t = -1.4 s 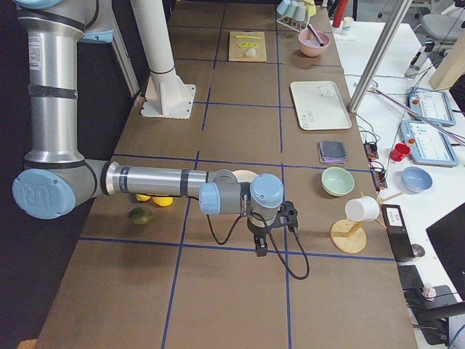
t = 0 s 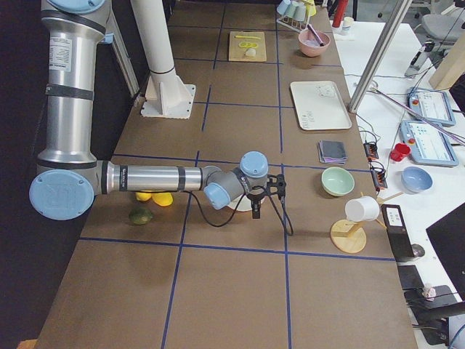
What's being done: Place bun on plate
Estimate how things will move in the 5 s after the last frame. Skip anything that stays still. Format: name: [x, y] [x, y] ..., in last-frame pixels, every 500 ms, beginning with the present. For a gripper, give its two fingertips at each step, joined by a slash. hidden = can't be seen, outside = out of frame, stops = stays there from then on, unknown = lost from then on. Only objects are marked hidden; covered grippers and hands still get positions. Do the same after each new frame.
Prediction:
cream round plate: [242, 189] [242, 189] [242, 189] [247, 171] [257, 135] [255, 118] [250, 107] [246, 99] stops
robot's right gripper: [256, 194]/[257, 215] [246, 198]/[246, 217] [243, 205]/[243, 216] [246, 198]/[246, 199] [259, 155]/[259, 156] [257, 116]/[256, 117] [245, 111]/[245, 111] [245, 106]/[244, 111] [270, 103]/[269, 118] [291, 140]/[297, 158] [272, 192]/[280, 216]

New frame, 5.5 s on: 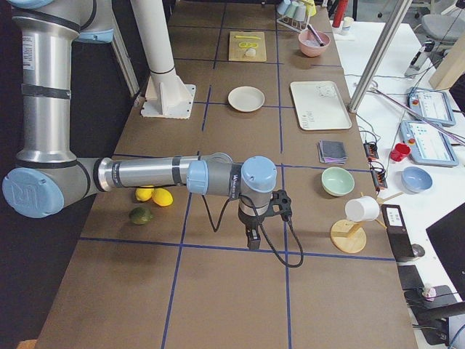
small white bun: [251, 52] [251, 52] [251, 52] [251, 52] [251, 53] [251, 53] [253, 61] [248, 87] [245, 95] stops
robot's left gripper: [265, 4]/[263, 9] [259, 27]/[258, 33] [251, 47]/[249, 54] [249, 51]/[247, 58] [248, 52]/[247, 58] [249, 55]/[248, 55] [252, 59]/[252, 60] [247, 89]/[247, 90] [242, 98]/[242, 99] [242, 91]/[243, 100] [250, 77]/[250, 86]
robot's right gripper: [246, 219]/[251, 245] [243, 221]/[247, 247] [242, 222]/[246, 248] [241, 223]/[245, 249] [239, 223]/[243, 249] stops

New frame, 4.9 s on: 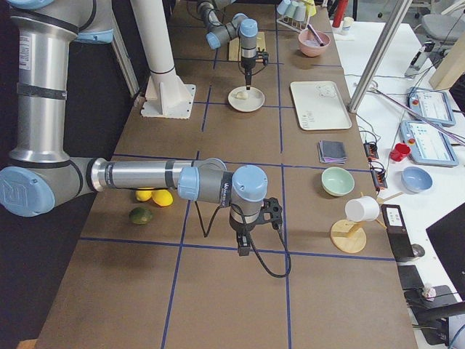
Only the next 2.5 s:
robot's left gripper: [247, 81]/[248, 91] [263, 52]/[261, 60] [275, 13]/[271, 20] outside outside outside

